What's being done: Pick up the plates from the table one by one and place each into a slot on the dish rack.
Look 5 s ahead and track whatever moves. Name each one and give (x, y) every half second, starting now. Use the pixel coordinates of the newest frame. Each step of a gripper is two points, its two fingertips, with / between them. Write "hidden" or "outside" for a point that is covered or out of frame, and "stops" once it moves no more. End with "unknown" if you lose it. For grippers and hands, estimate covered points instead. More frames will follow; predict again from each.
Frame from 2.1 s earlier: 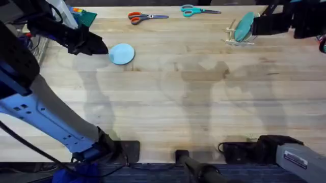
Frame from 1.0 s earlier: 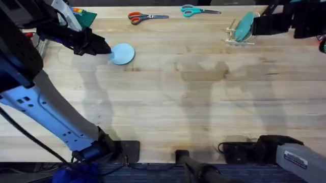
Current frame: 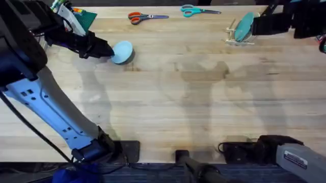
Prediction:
robot's right gripper: (254, 28)/(286, 23) (254, 28)/(286, 23) (232, 28)/(255, 31) (190, 17)/(209, 24) (149, 23)/(168, 33) (135, 31)/(152, 44) (124, 36)/(141, 50) (115, 38)/(132, 51) (116, 41)/(133, 53) (115, 41)/(132, 53) (120, 44)/(129, 50)

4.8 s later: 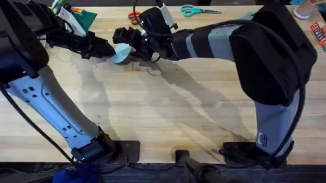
light blue plate: (122, 52) (122, 51) (123, 53) (125, 55) (128, 52) (152, 38) (198, 20) (249, 15) (269, 15) (278, 14) (278, 14)
robot's left gripper: (113, 52)/(113, 52) (113, 52)/(113, 52) (113, 52)/(113, 52) (112, 54)/(112, 54) (90, 19)/(90, 19) (94, 7)/(94, 7) (104, 12)/(104, 12) (93, 20)/(93, 20) (88, 21)/(88, 21) (68, 16)/(109, 26) (68, 16)/(109, 26)
robot's right gripper: (117, 42)/(131, 52) (128, 48)/(128, 48) (127, 48)/(127, 48) (125, 50)/(125, 50) (135, 48)/(135, 48) (158, 33)/(158, 33) (202, 12)/(202, 12) (260, 8)/(260, 8) (291, 4)/(291, 4) stops

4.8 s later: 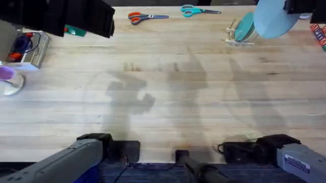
light blue plate: (278, 14) (278, 14) (284, 13) (298, 10) (304, 10) (297, 9) (289, 10) (284, 11) (278, 13) (275, 14) (271, 16)
robot's right gripper: (291, 5)/(291, 5) (291, 5)/(291, 5) (291, 4)/(291, 4) outside outside (310, 1)/(310, 1) (302, 2)/(302, 2) (293, 4)/(293, 4) (292, 3)/(292, 3) (285, 6)/(285, 6) (283, 7)/(283, 7)

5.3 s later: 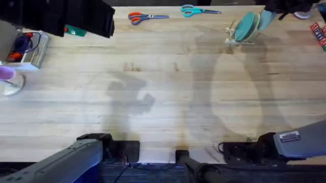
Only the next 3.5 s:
light blue plate: (267, 18) (267, 17) (265, 20) (261, 23) (259, 25) (257, 27) stops
robot's right gripper: (276, 10)/(276, 10) (276, 9)/(276, 9) (275, 12)/(275, 12) (270, 14)/(270, 14) (269, 15)/(269, 15) (266, 17)/(266, 17) (265, 17)/(269, 18) (265, 17)/(271, 17)

